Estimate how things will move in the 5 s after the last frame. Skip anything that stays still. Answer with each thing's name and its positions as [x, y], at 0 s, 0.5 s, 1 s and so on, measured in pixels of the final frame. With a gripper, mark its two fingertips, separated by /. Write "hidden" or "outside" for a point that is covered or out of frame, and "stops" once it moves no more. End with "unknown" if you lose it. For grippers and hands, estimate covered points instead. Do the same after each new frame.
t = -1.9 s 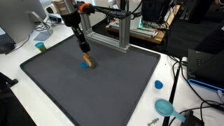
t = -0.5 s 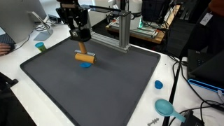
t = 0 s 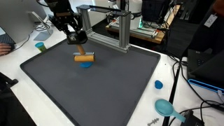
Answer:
wooden roller with black grip block: [81, 49] [80, 48] [76, 39] [81, 42] [81, 43] [81, 44] [81, 48] [82, 51] [82, 53] stops
gripper: [71, 38]/[79, 38] [69, 37]/[78, 36] [67, 27]/[76, 25] [73, 31]/[81, 28] [70, 36]/[78, 34] [76, 35]/[83, 33] [77, 38]/[84, 36] [77, 42]/[84, 40] [77, 45]/[84, 43] [78, 46]/[85, 44] [79, 47]/[86, 45]

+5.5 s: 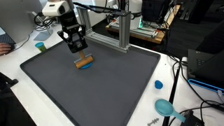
wooden roller with black grip block: [81, 54] [80, 54] [81, 54] [83, 55] [86, 56] [87, 56] [82, 49] [86, 53] [84, 53] [81, 53] [80, 53]
gripper: [75, 47]/[82, 44] [73, 46]/[80, 43] [75, 47]/[81, 44] [77, 46]/[84, 44] [81, 48]/[87, 45] [81, 46]/[88, 43] [74, 38]/[82, 37] [81, 45]/[88, 43] [78, 46]/[85, 43] [71, 41]/[79, 39] [73, 44]/[80, 42]

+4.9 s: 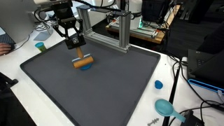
wooden roller with black grip block: [79, 53] [81, 53] [82, 54] [82, 54] [84, 55] [85, 56] [86, 57] [85, 55] [86, 37] [89, 22] [101, 21]
gripper: [72, 43]/[80, 41] [74, 44]/[81, 42] [75, 46]/[82, 43] [76, 47]/[83, 44] [77, 47]/[84, 45] [79, 48]/[86, 45] [80, 49]/[87, 46] [76, 45]/[84, 42] [59, 22]/[69, 21] [83, 8]/[93, 8] [94, 10]/[103, 9]

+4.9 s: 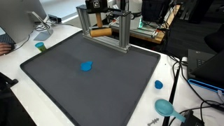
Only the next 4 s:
wooden roller with black grip block: [99, 19] [101, 21] [96, 17] [98, 17] [103, 14] [108, 13] [109, 15] [110, 16] [111, 18]
gripper: [91, 6]/[101, 5] [95, 11]/[102, 10] [89, 3]/[95, 4] [90, 5]/[96, 6] outside outside [103, 1]/outside [105, 6]/[111, 5] [104, 6]/[112, 5]

